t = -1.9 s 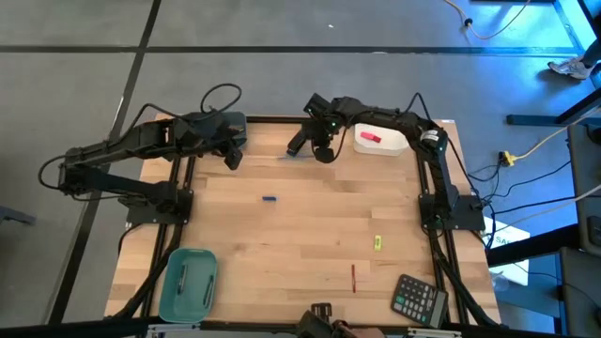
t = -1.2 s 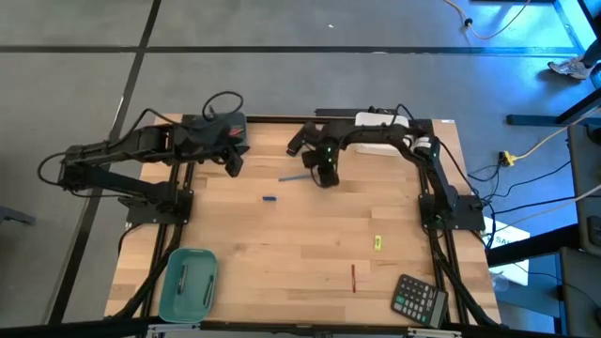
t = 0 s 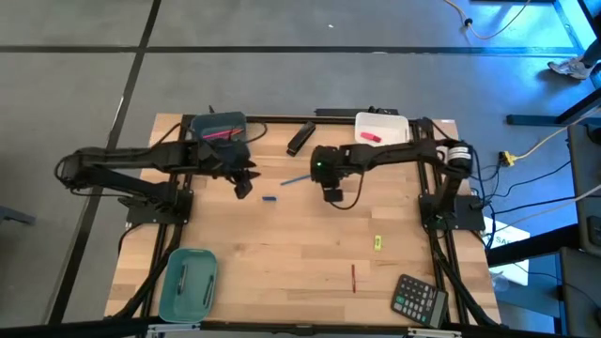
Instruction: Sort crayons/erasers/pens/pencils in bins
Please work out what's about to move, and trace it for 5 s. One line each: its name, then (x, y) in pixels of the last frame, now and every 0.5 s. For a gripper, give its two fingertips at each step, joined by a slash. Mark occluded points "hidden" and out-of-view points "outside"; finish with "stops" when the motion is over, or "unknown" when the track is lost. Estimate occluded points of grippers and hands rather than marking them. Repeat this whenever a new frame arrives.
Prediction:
blue pencil: (300, 178) (300, 178) (304, 177) (304, 177) (302, 177) (297, 177) (281, 159) (253, 136) (226, 133) (219, 137) (219, 139)
robot's left gripper: (256, 165)/(260, 173) (277, 175)/(280, 183) (298, 176)/(299, 183) (301, 177)/(302, 182) (296, 180)/(296, 181) (295, 179)/(295, 179) (286, 161)/(287, 162) (250, 136)/(250, 136) (226, 125)/(227, 126) (214, 127)/(216, 129) (214, 125)/(219, 129)
robot's right gripper: (322, 182)/(322, 176) (322, 180)/(322, 174) (334, 168)/(336, 163) (340, 163)/(342, 158) (341, 160)/(343, 155) (341, 158)/(343, 154) (340, 155)/(343, 151) (339, 152)/(342, 147) (339, 149)/(342, 145) (338, 145)/(341, 140) (334, 152)/(337, 147)

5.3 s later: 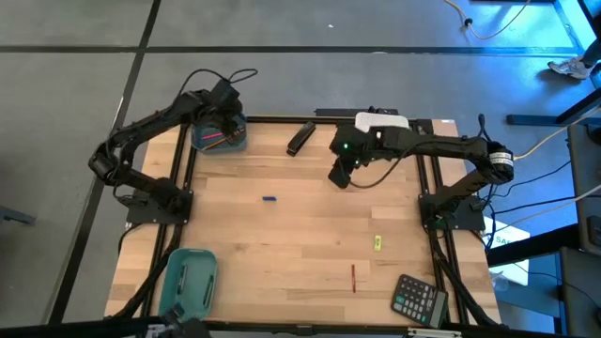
robot's left gripper: (228, 121)/(232, 126) (249, 145)/(251, 151) (229, 151)/(231, 158) (219, 156)/(221, 162) (220, 155)/(222, 161) (219, 153)/(221, 159) (227, 147)/(230, 153) (237, 141)/(240, 147) (248, 142)/(251, 148) (251, 146)/(254, 152) (283, 163)/(285, 170)
robot's right gripper: (334, 166)/(336, 162) (303, 194)/(305, 186) (266, 198)/(268, 186) (272, 203)/(273, 195) (271, 202)/(271, 200) (302, 180)/(303, 178) (349, 157)/(350, 156) (373, 137)/(374, 136) (373, 136)/(375, 134) (373, 128)/(380, 124) (369, 162)/(377, 158)

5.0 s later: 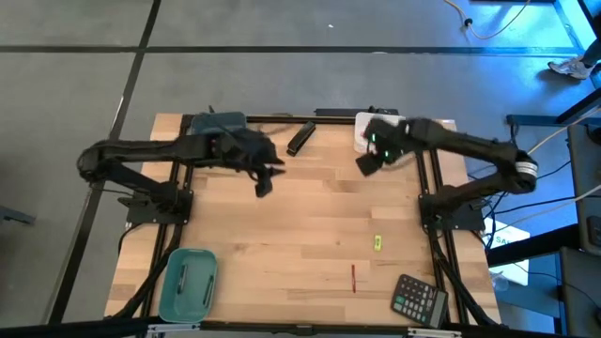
red pen: (353, 278) (353, 278) (353, 278) (353, 278) (353, 278) (353, 278) (353, 278) (352, 277) (340, 270) (322, 258) (304, 246)
robot's left gripper: (283, 163)/(285, 170) (309, 210)/(307, 217) (330, 217)/(328, 225) (338, 202)/(339, 211) (318, 234)/(320, 244) (307, 242)/(309, 251) (306, 240)/(308, 249) (304, 244)/(306, 254) (303, 243)/(305, 253) (288, 242)/(290, 251) (269, 249)/(272, 261)
robot's right gripper: (369, 162)/(377, 158) (368, 218)/(375, 212) (372, 242)/(376, 232) (362, 259)/(358, 249) (354, 275)/(346, 269) (358, 271)/(348, 268) (357, 273)/(354, 272) (355, 271)/(352, 270) (354, 272)/(352, 271) (342, 271)/(340, 269) (309, 254)/(307, 251)

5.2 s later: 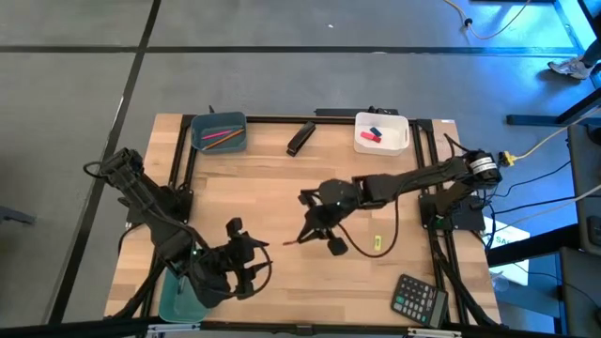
red pen: (297, 241) (291, 237) (284, 233) (281, 231) hidden hidden hidden hidden (189, 280) (201, 289) (203, 291)
robot's left gripper: (269, 245)/(272, 261) (278, 226)/(281, 242) (281, 221)/(281, 236) (279, 225)/(279, 232) (279, 227)/(279, 229) (245, 231)/(245, 232) (193, 280)/(193, 280) (188, 279)/(188, 279) (186, 275)/(189, 278) (188, 285)/(192, 290) (227, 273)/(230, 278)
robot's right gripper: (300, 245)/(298, 242) (286, 235)/(285, 232) (284, 231)/(283, 228) (284, 231)/(283, 228) (284, 231)/(283, 228) (290, 219)/(288, 212) (312, 216)/(314, 207) (313, 218)/(315, 209) (326, 214)/(328, 205) (347, 209)/(350, 201) (384, 238)/(382, 229)

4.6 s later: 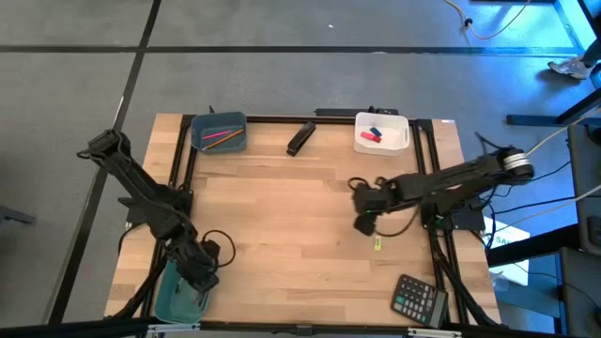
robot's left gripper: (195, 286)/(199, 290) (235, 268)/(237, 273) (252, 250)/(253, 256) (256, 243)/(258, 248) (258, 240)/(259, 246) (257, 239)/(259, 245) (257, 239)/(259, 244) (257, 233)/(259, 238) (245, 208)/(245, 214) (235, 189)/(234, 195) (237, 170)/(238, 176)
robot's right gripper: (357, 212)/(361, 204) (387, 241)/(384, 233) (376, 244)/(368, 235) (386, 240)/(373, 235) (382, 245)/(371, 242) (379, 244)/(373, 242) (367, 242)/(362, 239) (343, 219)/(339, 215) (331, 189)/(328, 183) (331, 168)/(330, 162) (339, 139)/(339, 134)

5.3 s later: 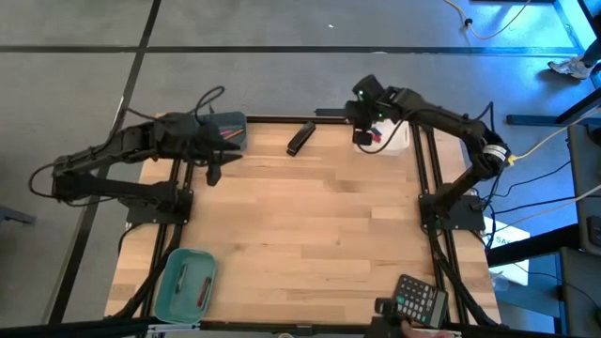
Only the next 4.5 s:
robot's left gripper: (240, 151)/(242, 158) (244, 136)/(246, 142) (250, 134)/(251, 140) (248, 131)/(249, 137) (243, 121)/(246, 127) (239, 118)/(242, 124) (236, 128)/(237, 132) (258, 157)/(258, 157) (261, 183)/(261, 183) (254, 181)/(254, 181)
robot's right gripper: (351, 123)/(351, 118) (366, 126)/(367, 121) (368, 130)/(369, 125) (367, 126)/(370, 121) (368, 133)/(371, 129) (366, 134)/(372, 126) (348, 118)/(352, 111) (310, 157)/(310, 156) (319, 191)/(319, 191) (348, 198)/(348, 198)

